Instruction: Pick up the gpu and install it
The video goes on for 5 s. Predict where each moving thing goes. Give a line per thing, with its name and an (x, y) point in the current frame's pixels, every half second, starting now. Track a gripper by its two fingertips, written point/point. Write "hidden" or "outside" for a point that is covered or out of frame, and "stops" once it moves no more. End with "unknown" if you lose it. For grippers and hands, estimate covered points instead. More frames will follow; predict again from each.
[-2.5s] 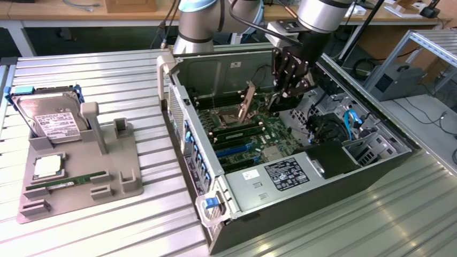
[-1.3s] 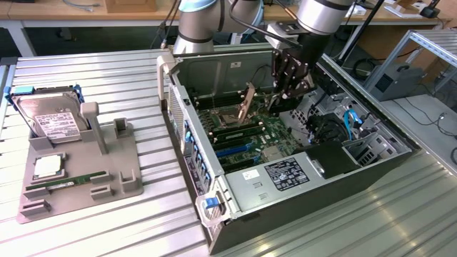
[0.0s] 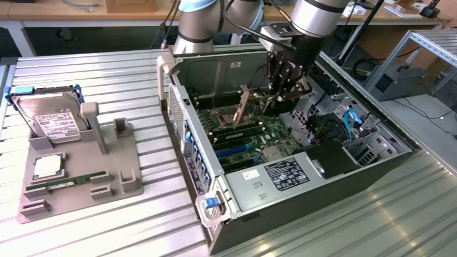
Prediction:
black graphics card with metal bracket: (268, 107) (268, 108) (267, 110) (266, 111) (265, 113) (264, 116) (264, 119) (264, 122) (262, 123) (258, 126) (256, 127)
gripper: (271, 100)/(274, 105) (270, 101)/(273, 106) (269, 101)/(273, 106) (269, 102)/(273, 107) (268, 105)/(272, 110) (267, 108)/(271, 113) (267, 111)/(271, 117) (266, 114)/(270, 120) (265, 117)/(269, 122) (261, 118)/(265, 124) (259, 121)/(263, 126)

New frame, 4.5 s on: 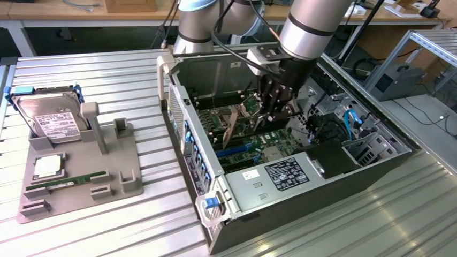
black graphics card with metal bracket: (258, 126) (256, 127) (254, 130) (249, 132) (245, 134) (243, 136) (240, 137) (238, 139) stops
gripper: (261, 118)/(265, 124) (259, 121)/(263, 126) (257, 122)/(260, 128) (250, 125)/(254, 130) (244, 129)/(248, 135) (241, 133)/(244, 139) (236, 134)/(240, 139) stops

